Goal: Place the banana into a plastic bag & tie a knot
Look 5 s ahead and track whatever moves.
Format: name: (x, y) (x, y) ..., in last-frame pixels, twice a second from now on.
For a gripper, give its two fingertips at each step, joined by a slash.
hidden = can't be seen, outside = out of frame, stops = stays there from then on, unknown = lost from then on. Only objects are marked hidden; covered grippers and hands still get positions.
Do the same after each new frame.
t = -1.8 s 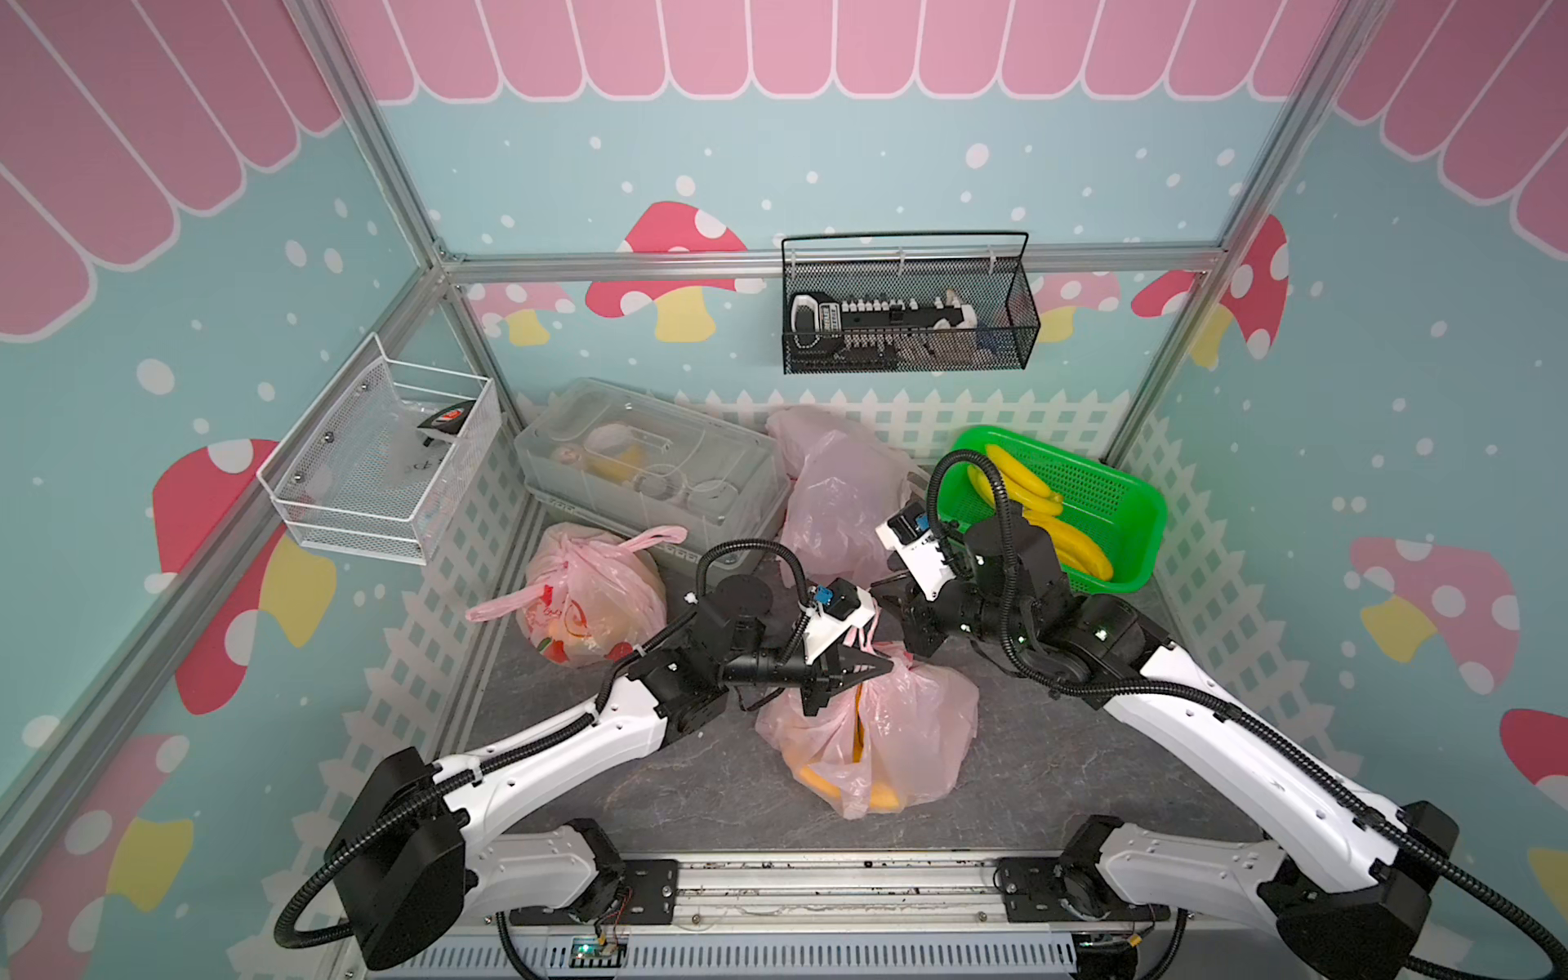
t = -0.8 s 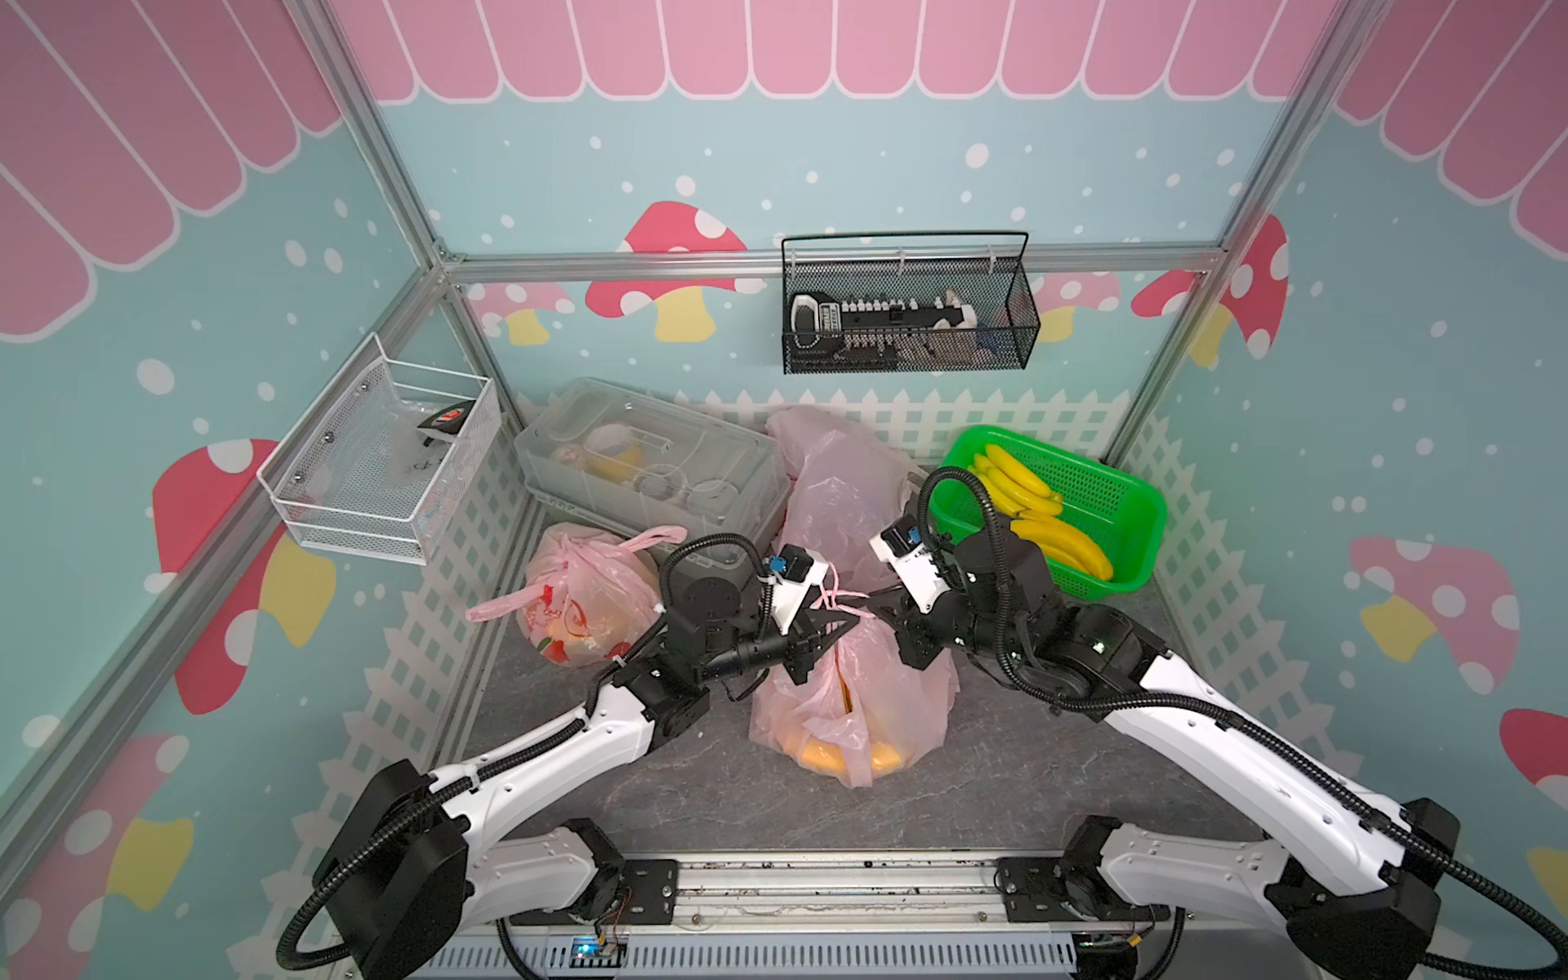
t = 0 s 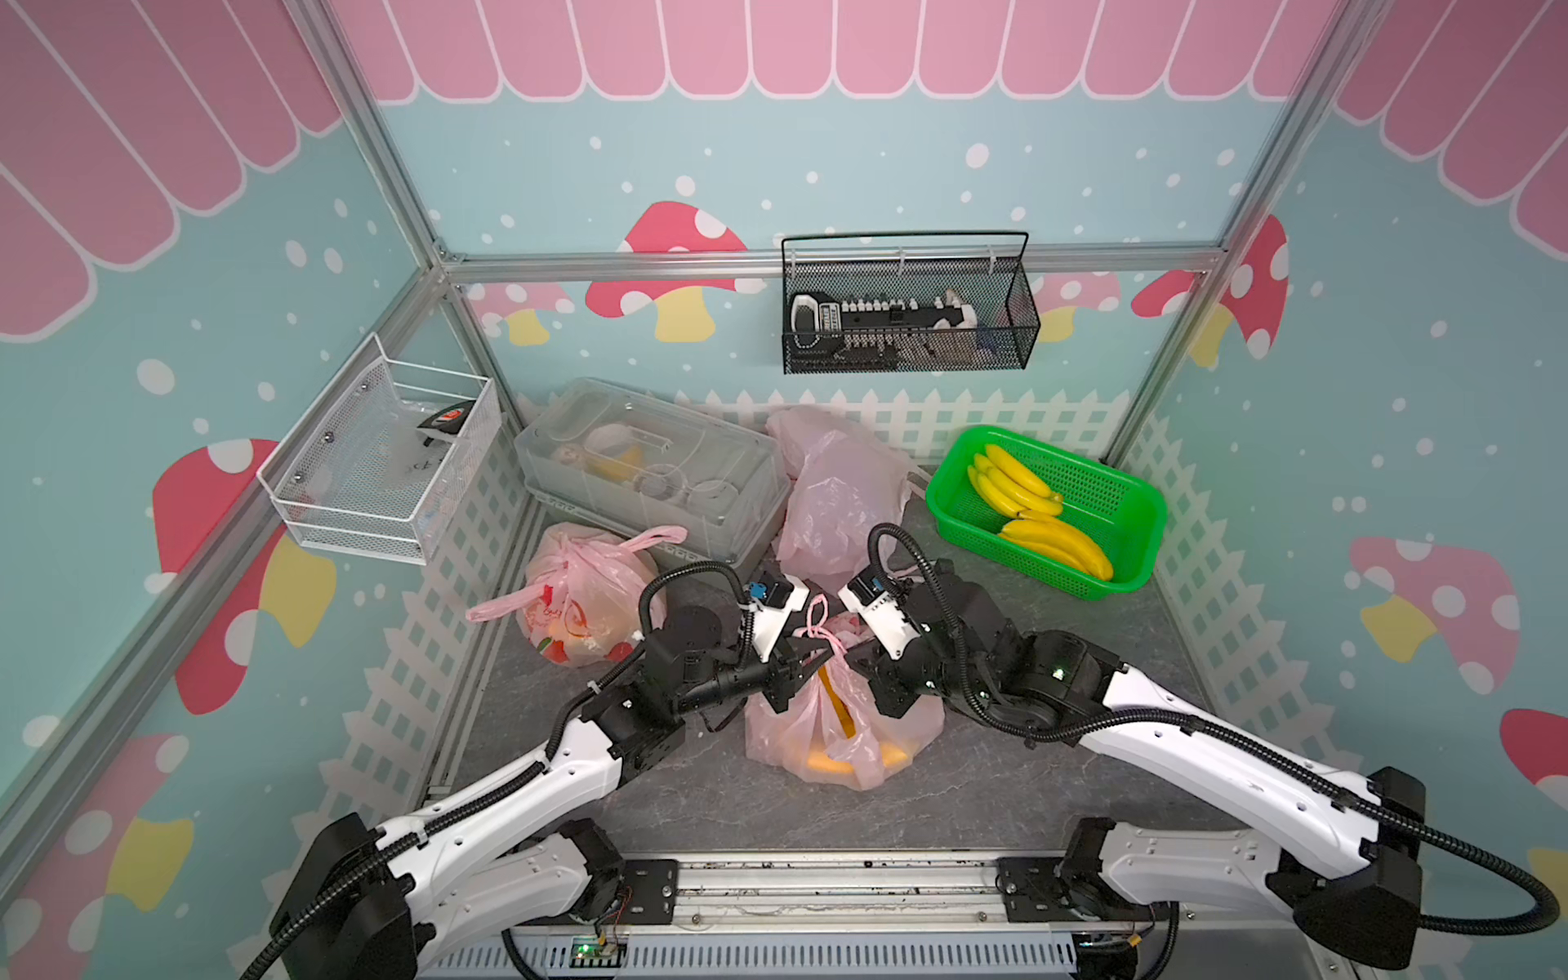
pink plastic bag with bananas: (843, 708) (843, 715) (843, 718) (843, 718) (845, 719) (847, 720) (848, 727) (848, 730) (852, 706) (857, 677) (862, 649)
robot's left gripper: (834, 640)/(838, 646) (831, 650)/(836, 657) (817, 659)/(828, 672) (824, 661)/(831, 669) (827, 666)/(827, 666) (833, 680)/(833, 680) (838, 694)/(838, 694) (836, 693)/(837, 693) (821, 670)/(831, 686) (865, 672)/(872, 683) (852, 621)/(878, 645)
robot's right gripper: (847, 660)/(847, 660) (829, 683)/(829, 683) (834, 672)/(835, 672) (829, 674)/(830, 673) (825, 682)/(830, 678) (858, 681)/(875, 648) (839, 701)/(846, 670) (838, 694)/(838, 693) (838, 653)/(838, 652) (834, 623)/(835, 622) (851, 592)/(851, 592)

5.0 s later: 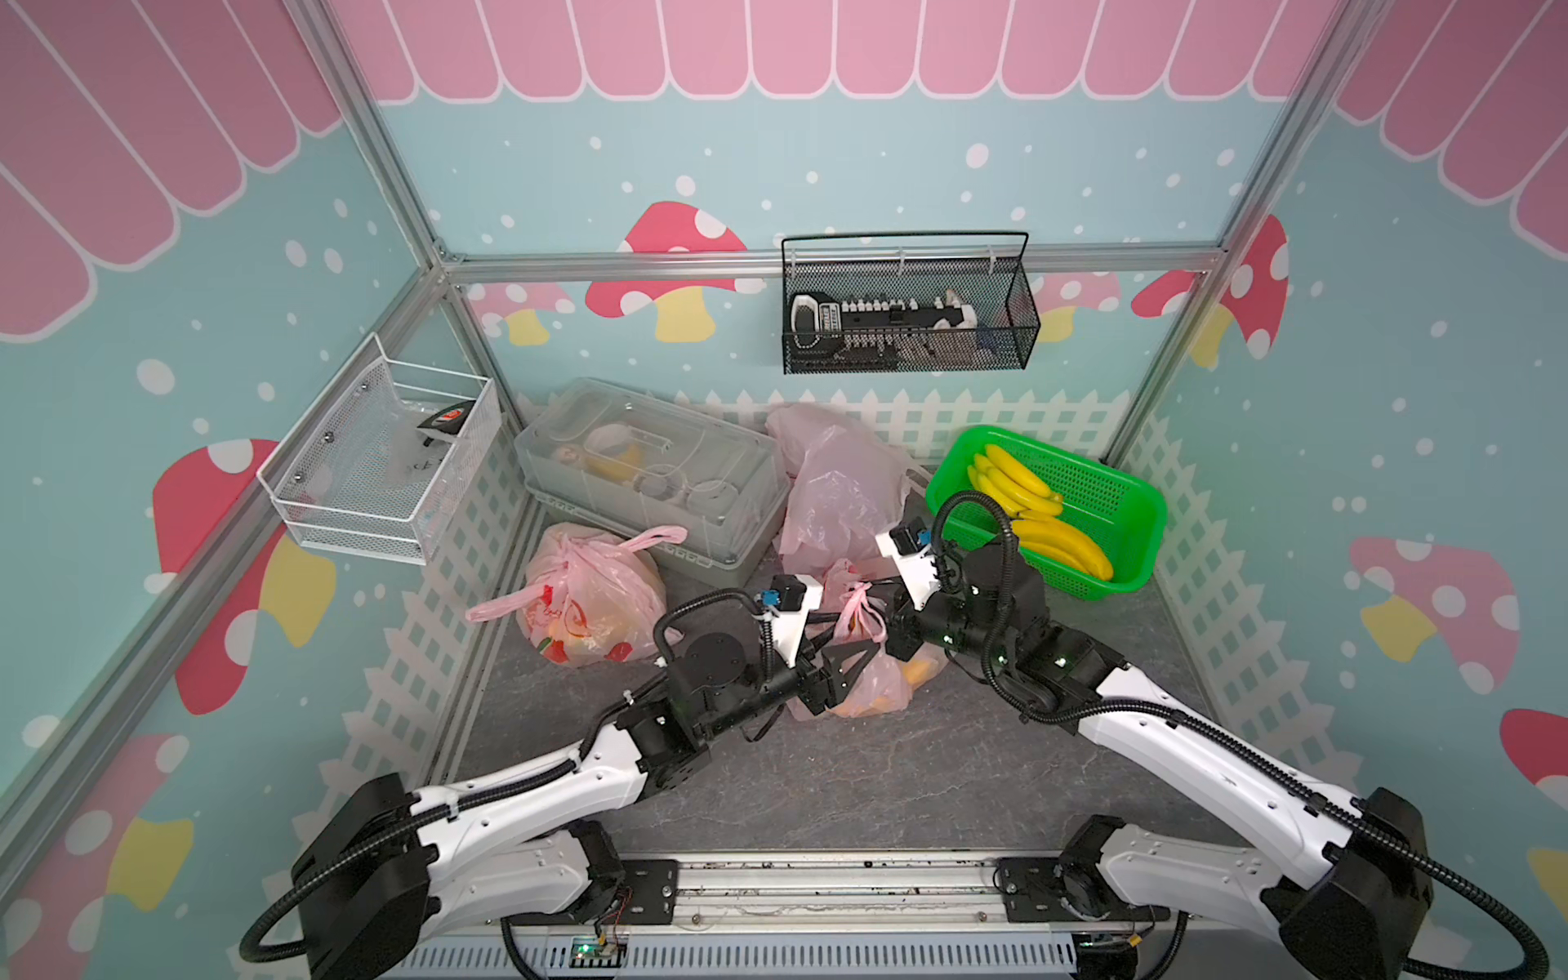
pink plastic bag with bananas: (862, 649) (838, 674) (845, 674) (842, 679) (839, 685) stops
robot's left gripper: (852, 621)/(878, 645) (760, 591)/(795, 608) (822, 610)/(844, 631) (844, 625)/(852, 636) (846, 632)/(847, 632) (835, 624)/(842, 631) (843, 622)/(850, 631) (842, 623)/(842, 623) (832, 613)/(832, 613) stops
robot's right gripper: (851, 592)/(851, 592) (851, 602)/(852, 601) (846, 608)/(846, 607) (839, 618)/(839, 617) (837, 619)/(837, 619) (838, 622)/(838, 622) (840, 623)/(840, 622) (842, 620)/(846, 615) (861, 628)/(884, 602) (863, 644)/(892, 623) (831, 638)/(853, 624)

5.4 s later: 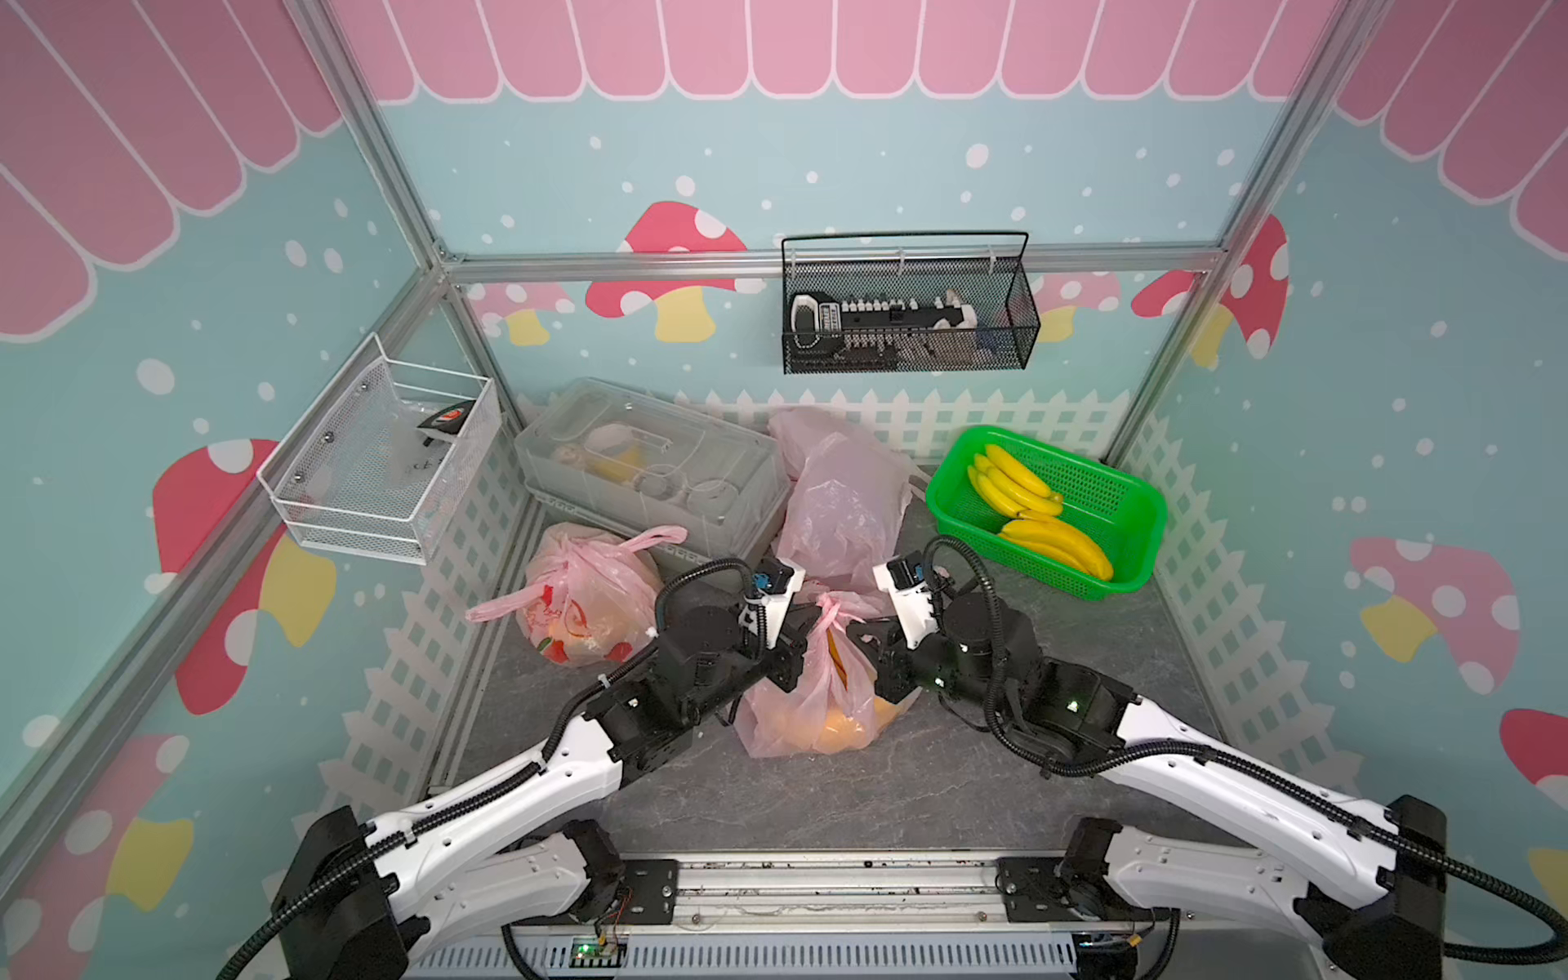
robot's left gripper: (819, 609)/(820, 609) (791, 604)/(791, 604) (687, 625)/(688, 625) (780, 599)/(801, 606) (826, 608)/(847, 621) (827, 606)/(865, 634) (853, 605)/(896, 638) (874, 622)/(885, 630) (874, 620)/(875, 621) (878, 631)/(878, 631) (881, 637)/(882, 637)
robot's right gripper: (848, 630)/(848, 630) (883, 627)/(883, 627) (938, 641)/(938, 641) (912, 643)/(913, 643) (902, 641)/(903, 641) (900, 643)/(901, 643) (898, 640)/(899, 640) (895, 638)/(895, 638) (893, 638)/(917, 625) (886, 606)/(915, 608) (869, 608)/(887, 612)

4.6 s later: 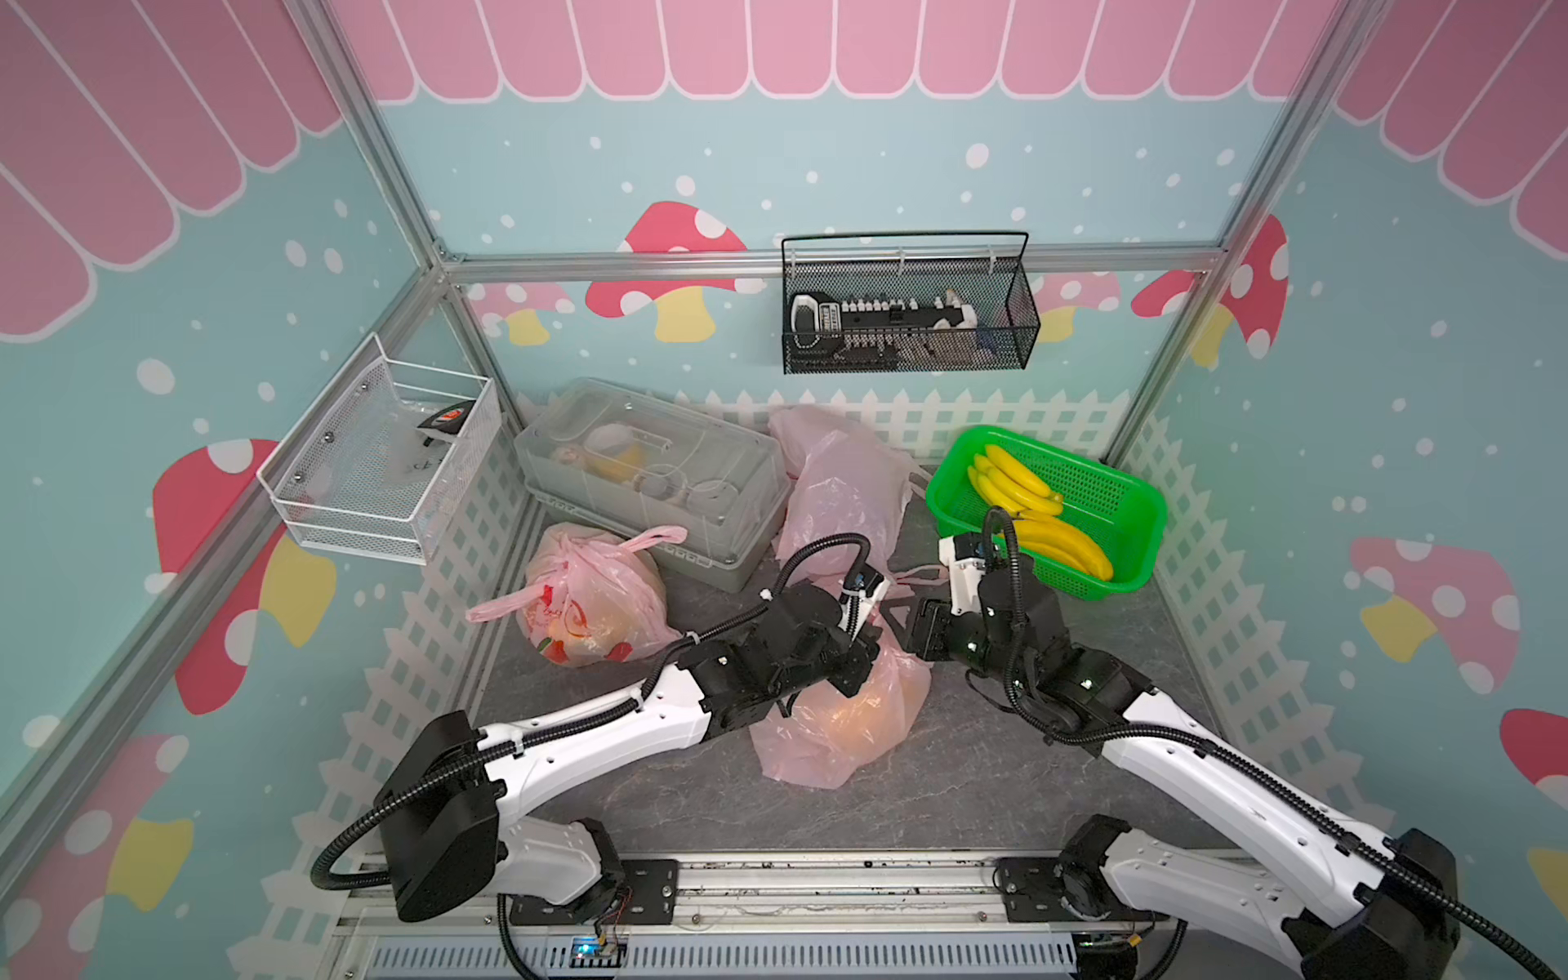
robot's left gripper: (879, 632)/(880, 633) (882, 637)/(882, 638) (854, 629)/(877, 649) (820, 613)/(839, 624) (831, 622)/(849, 636) (843, 613)/(866, 630) (861, 616)/(866, 619) (861, 619)/(861, 619) stops
robot's right gripper: (883, 605)/(910, 608) (868, 607)/(880, 610) (868, 607)/(869, 607) (868, 608)/(868, 608) (864, 608)/(864, 608) (863, 607)/(863, 607) (861, 610)/(862, 610) (867, 613)/(868, 613) (892, 615)/(908, 607) (886, 632)/(903, 618) (877, 626)/(878, 625)

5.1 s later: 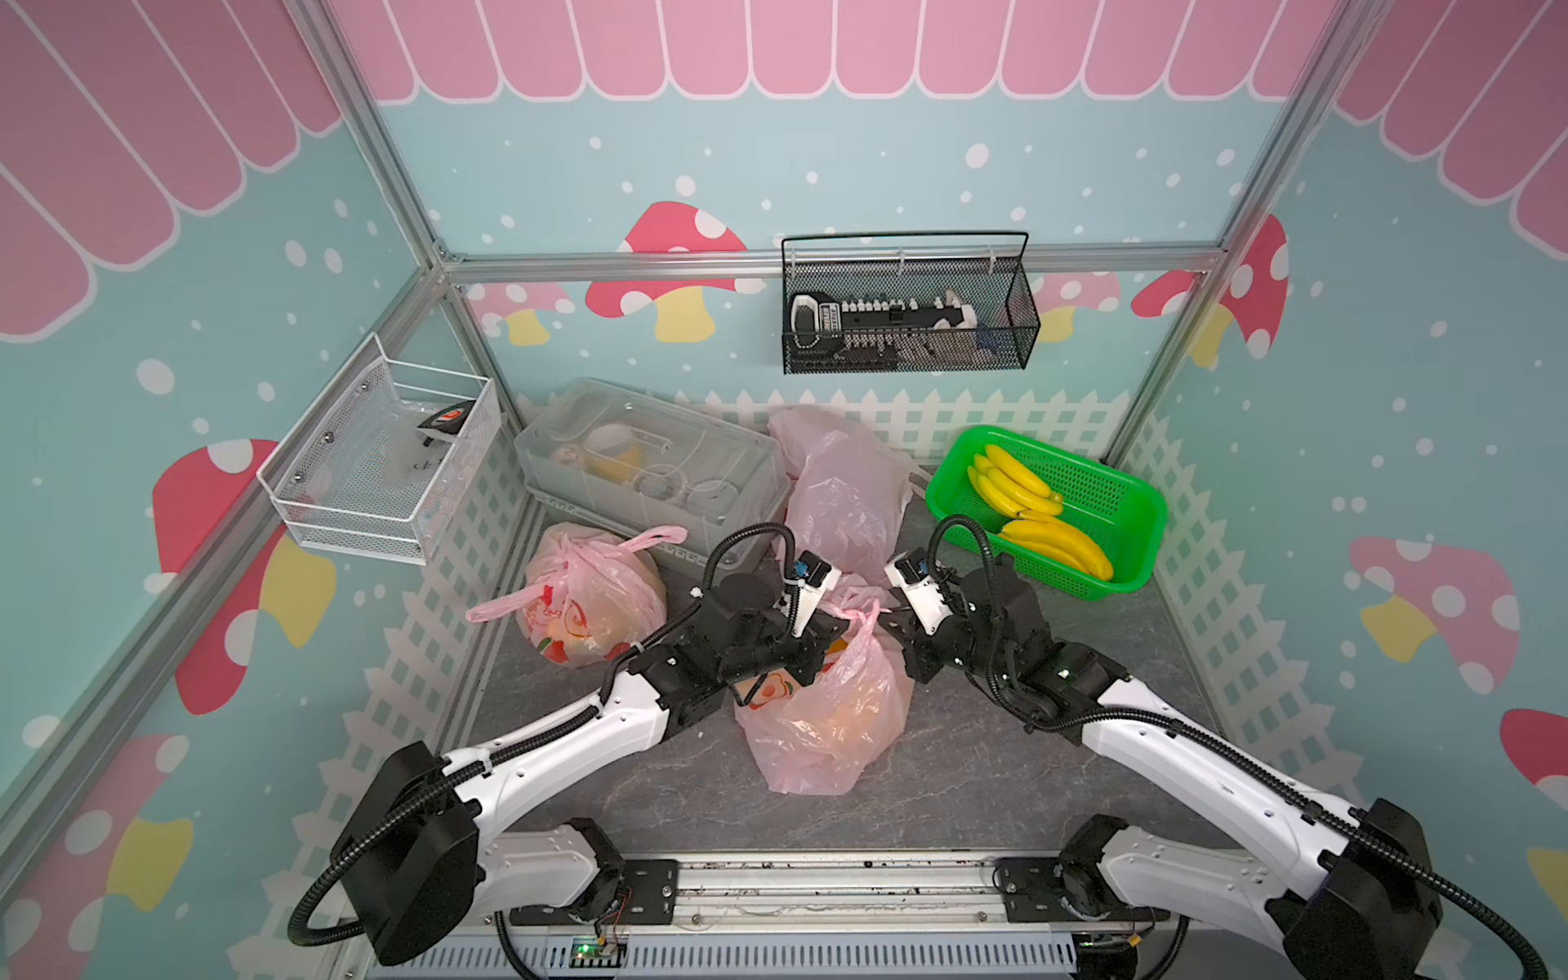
robot's left gripper: (846, 623)/(846, 623) (816, 617)/(816, 617) (747, 605)/(747, 605) (764, 629)/(779, 633) (829, 634)/(847, 644) (831, 634)/(851, 644) (845, 635)/(853, 639) (799, 639)/(799, 639) (762, 635)/(762, 635) (716, 648)/(716, 648) (730, 642)/(744, 643)
robot's right gripper: (881, 619)/(882, 619) (926, 605)/(926, 605) (940, 604)/(940, 604) (930, 629)/(930, 629) (926, 626)/(926, 626) (924, 627)/(925, 627) (916, 630)/(917, 630) (925, 631)/(926, 631) (910, 636)/(910, 636) (920, 647)/(920, 647) (916, 650)/(917, 649)

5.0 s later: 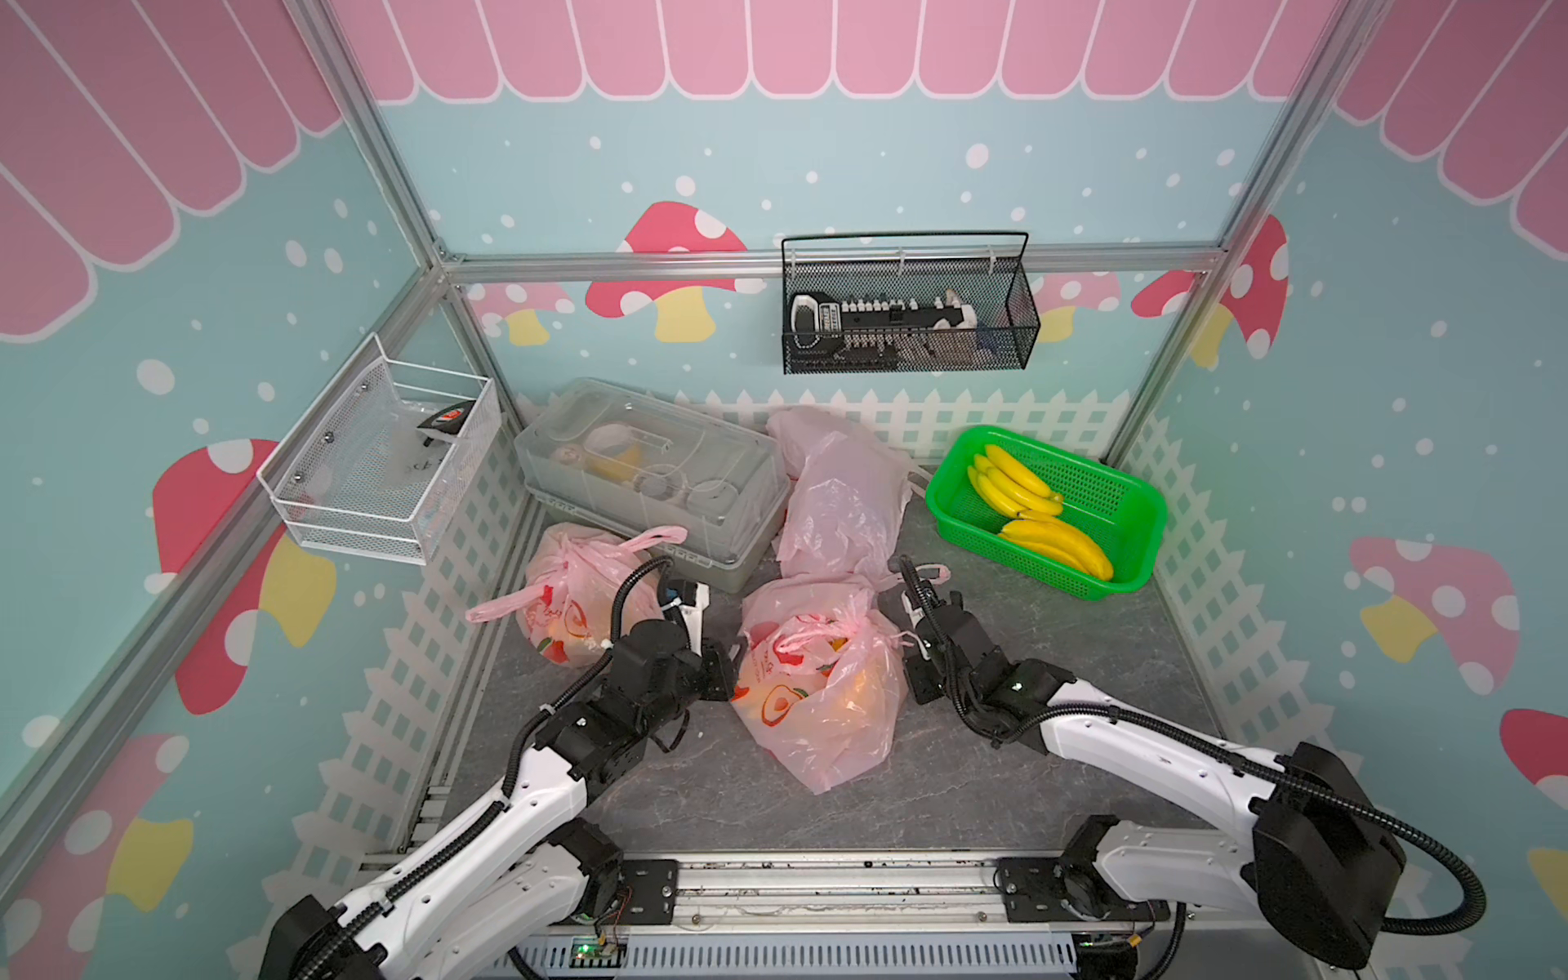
pink plastic bag with bananas: (818, 679) (818, 679) (818, 681) (818, 681) (811, 681) (800, 679) (785, 680) (732, 686) (688, 694) stops
robot's left gripper: (730, 642)/(745, 643) (771, 640)/(798, 649) (791, 639)/(803, 643) (802, 638)/(802, 638) (767, 636)/(767, 636) (737, 642)/(737, 642) (721, 646)/(721, 646) (603, 641)/(636, 624) (639, 575)/(672, 564) (767, 567)/(799, 563) (871, 539)/(916, 546)
robot's right gripper: (916, 650)/(917, 649) (915, 649)/(916, 649) (914, 649)/(915, 649) (915, 649)/(915, 649) (912, 647)/(913, 647) (909, 645)/(910, 645) (903, 647)/(904, 647) (812, 661)/(813, 660) (752, 669)/(772, 656) (882, 630)/(926, 615) (976, 570)/(1022, 573)

